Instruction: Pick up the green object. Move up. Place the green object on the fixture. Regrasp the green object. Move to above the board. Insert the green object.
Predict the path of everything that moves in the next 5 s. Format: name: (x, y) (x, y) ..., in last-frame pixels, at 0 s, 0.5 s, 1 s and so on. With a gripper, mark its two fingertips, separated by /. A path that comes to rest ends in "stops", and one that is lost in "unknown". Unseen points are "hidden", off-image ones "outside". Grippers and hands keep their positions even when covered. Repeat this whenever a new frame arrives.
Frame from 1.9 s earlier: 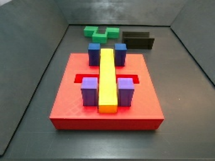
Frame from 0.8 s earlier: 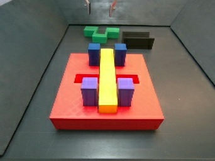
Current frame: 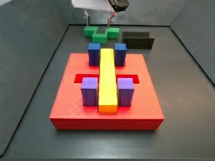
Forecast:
green arch-shaped block: (101, 34) (101, 34) (101, 34) (101, 34) (102, 35) (103, 36) (103, 34) (104, 28) (107, 20) (116, 10) (124, 8)
gripper: (108, 28)/(89, 25) (111, 32)/(93, 30) (110, 37)/(92, 35) (109, 40)/(91, 38) (104, 40)/(96, 39) (105, 41)/(96, 41) (106, 41)/(97, 41) (105, 31)/(96, 30) (112, 22)/(103, 21) (121, 9)/(111, 9) (129, 4)/(118, 5)

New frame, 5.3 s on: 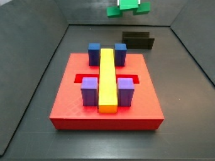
green arch-shaped block: (129, 8) (135, 15) (139, 22) (141, 27) (141, 30) (140, 32) (139, 33) stops
gripper: (134, 4)/(124, 5) (141, 9)/(131, 10) (147, 17)/(136, 18) (148, 22)/(138, 23) (148, 25)/(138, 26) (148, 27)/(138, 28) (146, 31)/(136, 32) (157, 24)/(134, 25) (162, 16)/(138, 15) stops

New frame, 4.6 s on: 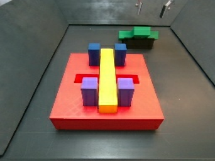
gripper: (161, 16)/(139, 14) (160, 15)/(138, 14) (157, 13)/(135, 14) (156, 17)/(133, 19) (161, 18)/(138, 21) (159, 22)/(136, 24) (155, 29)/(133, 31) (151, 31)/(130, 32) (150, 34)/(129, 35) (143, 34)/(134, 35) (143, 35)/(134, 35)

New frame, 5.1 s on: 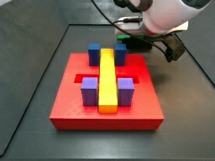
green arch-shaped block: (137, 34) (139, 32) (145, 2) hidden hidden hidden hidden hidden (111, 14) (113, 27) (110, 35)
gripper: (144, 34)/(134, 35) (146, 33)/(136, 33) outside/(142, 0) outside outside outside outside outside outside (123, 6)/(102, 6) (121, 20)/(100, 20)

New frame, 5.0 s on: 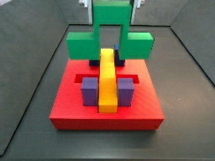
green arch-shaped block: (110, 35) (122, 35) (119, 44) (118, 46) (115, 47) (114, 45) (111, 46) (109, 49) (106, 53) (104, 55) (107, 56)
gripper: (121, 20)/(100, 20) (132, 21)/(112, 21) (129, 31)/(111, 32) (128, 32)/(110, 33) (123, 35)/(103, 36) (122, 31)/(103, 33) (118, 32)/(100, 34) (116, 38)/(97, 39) (114, 42)/(96, 44) (111, 45)/(93, 46) (116, 45)/(98, 47)

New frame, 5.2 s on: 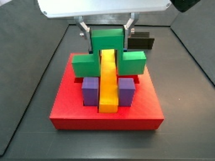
green arch-shaped block: (109, 56) (106, 59) (105, 62) (106, 64) (107, 62) (109, 60) (109, 62) stops
gripper: (116, 46)/(98, 47) (112, 52)/(95, 52) (116, 53)/(99, 53) (114, 56)/(97, 56) (117, 53)/(100, 53) (117, 53)/(100, 53) (116, 57)/(100, 57) (117, 56)/(100, 56) (118, 56)/(101, 56) stops

